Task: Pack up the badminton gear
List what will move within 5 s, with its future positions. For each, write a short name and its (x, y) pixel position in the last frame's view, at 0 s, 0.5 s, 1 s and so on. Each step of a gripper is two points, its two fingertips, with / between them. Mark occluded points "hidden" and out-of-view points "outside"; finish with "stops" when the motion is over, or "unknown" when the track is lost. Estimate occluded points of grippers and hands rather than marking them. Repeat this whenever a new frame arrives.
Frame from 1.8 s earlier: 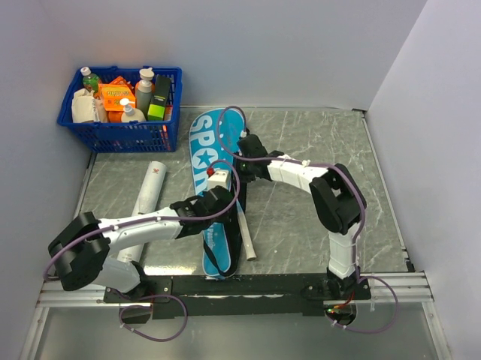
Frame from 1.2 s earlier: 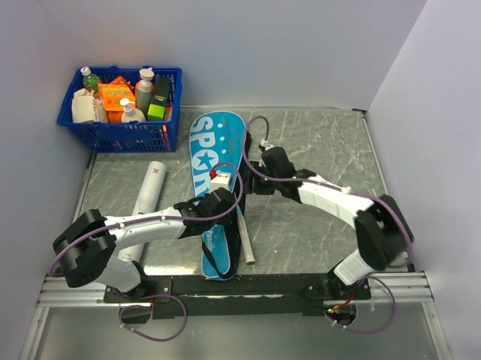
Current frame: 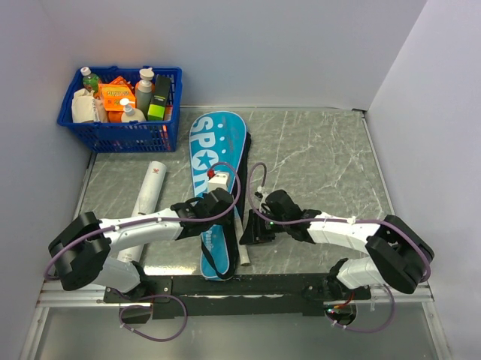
blue racket bag: (219, 185) (219, 185) (220, 185) (223, 185) (223, 186) (221, 188) (222, 188) (222, 188) (222, 188) (226, 190) (235, 193)
robot's left gripper: (226, 212)/(226, 212) (226, 212)/(226, 212) (224, 213)/(224, 213) (223, 212)/(223, 212) (216, 211)/(217, 211) (223, 220)/(245, 229) (224, 220)/(247, 228) (218, 220)/(240, 228) (215, 219)/(238, 226) (209, 224)/(234, 229) (206, 220)/(231, 223)
robot's right gripper: (240, 242)/(246, 242) (237, 243)/(242, 243) (224, 248)/(227, 249) (212, 243)/(215, 244) (233, 228)/(246, 231) (266, 187)/(281, 192) (253, 144)/(266, 148) (262, 139)/(272, 146) (253, 137)/(261, 144) (259, 144)/(259, 144) (284, 158)/(284, 159)

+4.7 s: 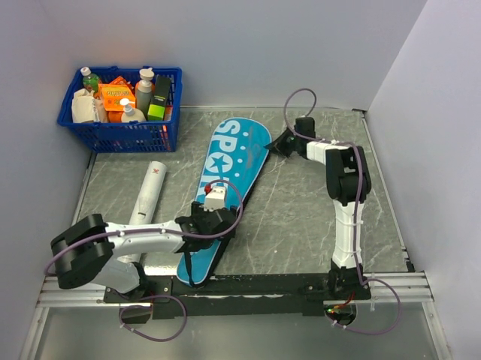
blue racket bag: (227, 191) (239, 195) (253, 189) (260, 183) (261, 183) (263, 183) (263, 185) (262, 187) (262, 190) stops
robot's left gripper: (206, 220)/(231, 223) (208, 218)/(232, 222) (211, 195)/(235, 201) (227, 191)/(249, 199) (232, 184)/(254, 191) (219, 190)/(240, 193) (223, 191)/(241, 192) (227, 199)/(247, 203) (239, 208)/(252, 212) (246, 215)/(247, 215) (248, 214)/(248, 214)
robot's right gripper: (267, 149)/(267, 149) (293, 166)/(294, 166) (313, 180)/(314, 180) (325, 181)/(326, 184) (327, 182)/(334, 191) (333, 185)/(333, 185) (319, 191)/(319, 191) stops

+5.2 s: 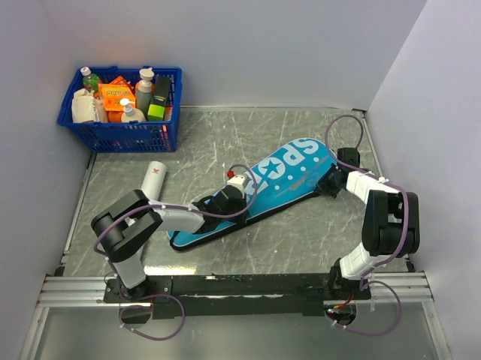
blue racket bag: (262, 191) (262, 191) (262, 191) (262, 191) (262, 191) (262, 191) (262, 191) (258, 190) (246, 191) (237, 193) (237, 193)
robot's left gripper: (247, 213)/(248, 213) (241, 210)/(241, 210) (239, 211)/(240, 211) (238, 211)/(238, 211) stops
robot's right gripper: (316, 191)/(316, 191) (317, 192)/(317, 192) (319, 193)/(319, 193) (326, 196)/(326, 196) (326, 191)/(330, 195) (325, 187)/(328, 191) (323, 190)/(326, 193) (321, 192)/(321, 192) (300, 192)/(300, 192) (298, 188)/(301, 189) (294, 186)/(297, 188)

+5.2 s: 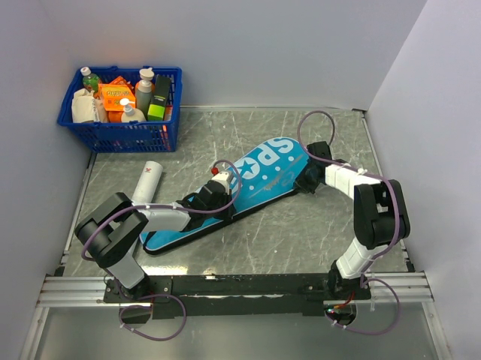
blue racket bag: (237, 193) (237, 193) (239, 193) (241, 193) (241, 193) (241, 193) (241, 193) (242, 190) (246, 192) (250, 202) (247, 207)
robot's left gripper: (235, 211)/(235, 211) (234, 211)/(235, 211) (235, 211)/(235, 211) (234, 212)/(235, 212) (215, 197)/(235, 201) (204, 204)/(225, 208) (212, 208)/(235, 215) (235, 201)/(258, 216) (236, 200)/(256, 215) (234, 195)/(255, 210) (246, 208)/(246, 208)
robot's right gripper: (294, 188)/(296, 189) (296, 189)/(298, 190) (300, 191)/(302, 193) (301, 191)/(304, 192) (278, 209)/(286, 213) (270, 204)/(277, 210) (273, 202)/(273, 202) (274, 189)/(274, 189) (280, 182)/(280, 182) (282, 186)/(282, 186) (280, 188)/(285, 190)

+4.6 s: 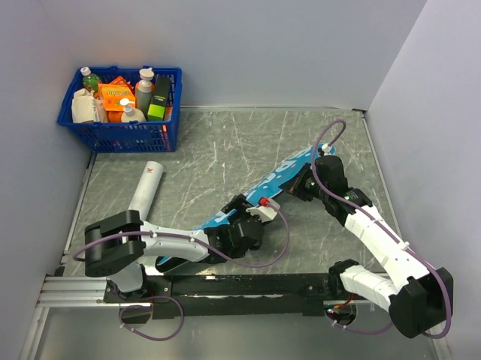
blue racket bag: (251, 204) (246, 208) (236, 214) (234, 217) (234, 218) (233, 219) (233, 219) (233, 219) (231, 219) (232, 221) (234, 223)
robot's left gripper: (237, 196)/(253, 209) (243, 209)/(244, 209) (236, 221)/(236, 222) (236, 225)/(236, 225) stops
robot's right gripper: (282, 187)/(282, 187) (283, 188)/(291, 192) (306, 183)/(308, 184) (297, 194)/(301, 196) (292, 198)/(292, 198) (292, 199)/(292, 199) (290, 202)/(290, 202) (286, 203)/(286, 203) (283, 202)/(283, 202) (285, 199)/(285, 199) (290, 196)/(292, 197)

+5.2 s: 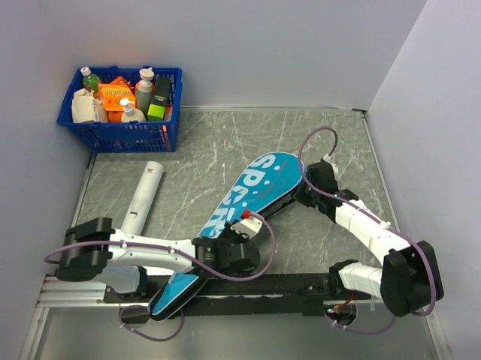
blue racket bag: (234, 224) (235, 226) (235, 227) (235, 227) (234, 228) (232, 229) (227, 232) (228, 232) (229, 233) (236, 231) (239, 229)
robot's right gripper: (294, 194)/(296, 195) (298, 192)/(300, 192) (300, 188)/(302, 189) (297, 185)/(300, 186) (296, 185)/(299, 187) (296, 193)/(300, 195) (294, 200)/(298, 202) (294, 195)/(298, 197) (294, 196)/(294, 196) (278, 206)/(278, 206) (288, 196)/(293, 198)

